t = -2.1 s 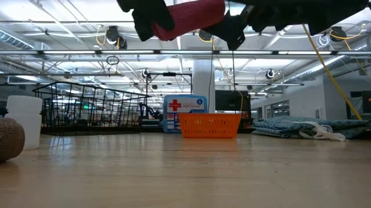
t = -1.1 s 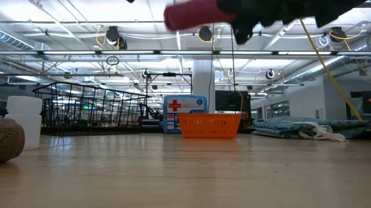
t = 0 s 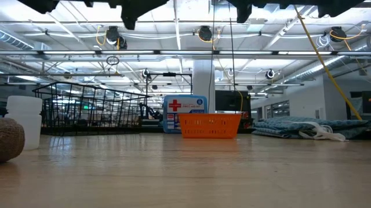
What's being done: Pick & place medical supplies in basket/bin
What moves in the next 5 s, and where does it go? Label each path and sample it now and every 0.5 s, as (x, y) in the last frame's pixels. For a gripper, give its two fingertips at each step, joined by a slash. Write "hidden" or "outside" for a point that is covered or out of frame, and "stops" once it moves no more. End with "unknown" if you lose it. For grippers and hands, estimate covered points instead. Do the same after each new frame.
red bandage roll: hidden hidden hidden hidden hidden hidden hidden hidden (236, 16) (235, 20) (234, 25)
robot's left gripper: outside outside outside outside outside outside (197, 1)/outside (214, 10)/(214, 5) (214, 11)/(214, 7) (213, 16)/(214, 12) (213, 20)/(214, 16)
robot's right gripper: outside outside outside outside outside outside outside (221, 22)/(213, 32) (227, 35)/(221, 43) (233, 18)/(227, 30) (237, 33)/(228, 44)

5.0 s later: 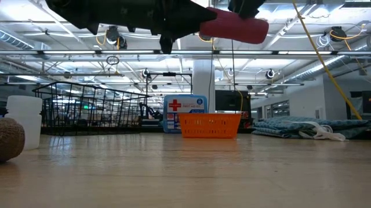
red bandage roll: (234, 25) (234, 25) (233, 27) (289, 9) (348, 4) hidden hidden hidden hidden hidden hidden
robot's left gripper: (213, 20)/(214, 16) (213, 21)/(214, 16) (212, 22)/(214, 12) (186, 3)/outside (185, 8)/outside (184, 9)/outside (184, 12)/outside (183, 13)/outside (183, 13)/outside (182, 18)/outside (182, 19)/outside
robot's right gripper: (237, 33)/(228, 44) (231, 41)/(224, 49) (229, 44)/(226, 47) (276, 35)/(272, 39) outside outside outside outside outside outside outside

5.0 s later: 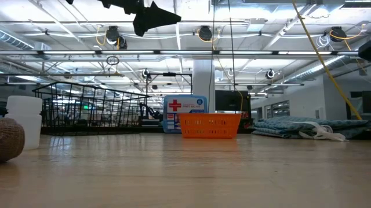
brown bandage roll: (7, 139) (7, 139) (7, 139) (7, 139) (7, 139) (21, 142) (36, 144) (34, 144) (43, 142) (100, 136) (151, 129)
white plastic pill bottle: (23, 122) (23, 122) (23, 122) (23, 122) (23, 122) (23, 122) (23, 122) hidden hidden hidden (49, 123)
robot's left gripper: (182, 19)/outside outside outside (102, 20)/outside outside outside (27, 132)/outside (49, 165)/(27, 164) (69, 160)/(62, 155) (129, 145)/(130, 142) (186, 127)/(188, 127)
robot's right gripper: outside outside (321, 5)/(297, 27) outside outside/(261, 6) stops

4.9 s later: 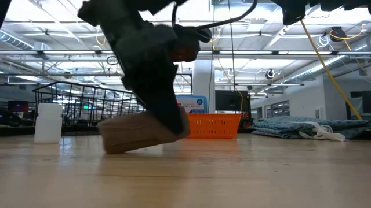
brown bandage roll: (145, 130) (165, 128) (172, 130) (172, 131) (173, 132) (174, 132) (175, 131) (175, 131) (176, 131) (187, 109) (213, 53)
robot's left gripper: (182, 129)/(184, 128) (194, 122)/(194, 125) (195, 118)/(198, 122) (169, 100)/(171, 101) (155, 120)/(155, 123) (159, 126)/(161, 130) (162, 127)/(165, 132) (162, 130)/(165, 136) (162, 131)/(165, 136) (168, 123)/(170, 124) (196, 61)/(198, 57)
robot's right gripper: outside/(261, 6) outside/(261, 10) outside/(262, 12) (278, 3)/(262, 15) (278, 3)/(262, 15) (278, 3)/(262, 15) (278, 3)/(262, 15) (275, 6)/(260, 17) (275, 7)/(260, 18) (275, 7)/(260, 18) (272, 9)/(259, 20)

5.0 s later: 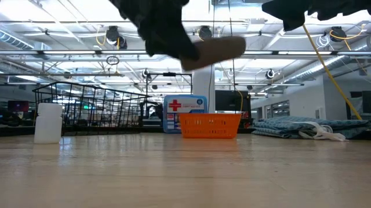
brown bandage roll: (213, 53) (217, 43) (223, 35) (223, 34) (223, 33) (224, 31) (226, 29) (230, 27) (236, 31) (244, 26) (248, 20)
robot's left gripper: (196, 61)/(198, 57) (202, 50)/(205, 46) (206, 45)/(209, 40) (207, 43)/(210, 36) (206, 44)/(209, 37) (206, 44)/(209, 37) (210, 40)/(212, 34) (213, 36)/(218, 21) (180, 4)/outside (154, 20)/(160, 2) (159, 24)/(167, 5)
robot's right gripper: (272, 9)/(259, 20) (283, 20)/(270, 31) (278, 27)/(266, 35) (256, 40)/(246, 47) (243, 38)/(233, 44) (240, 40)/(235, 43) (243, 40)/(241, 41) (246, 40)/(244, 41) (252, 36)/(250, 37) (259, 34)/(258, 36) (260, 29)/(259, 31)

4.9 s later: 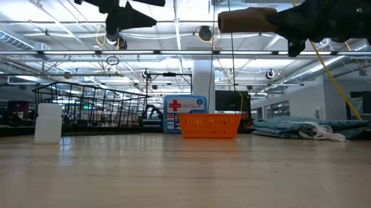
brown bandage roll: (248, 20) (247, 20) (247, 19) (247, 17) (248, 15) (247, 12) (241, 4) (235, 9) (225, 16) (222, 25) (221, 31)
robot's left gripper: (158, 22)/(165, 3) (161, 27)/(169, 8) (181, 29)/(189, 6) (211, 27)/(221, 5) (224, 24)/(236, 2) (229, 18)/(234, 5) (230, 9)/(231, 5) (219, 2)/outside (205, 15)/(206, 12) (205, 25)/(206, 22) (205, 28)/(206, 25)
robot's right gripper: (261, 28)/(260, 30) (259, 29)/(259, 31) (260, 27)/(259, 29) (260, 27)/(259, 29) (261, 22)/(260, 25) (261, 23)/(260, 25) (263, 23)/(260, 28) (269, 23)/(265, 30) (269, 24)/(265, 30) outside outside

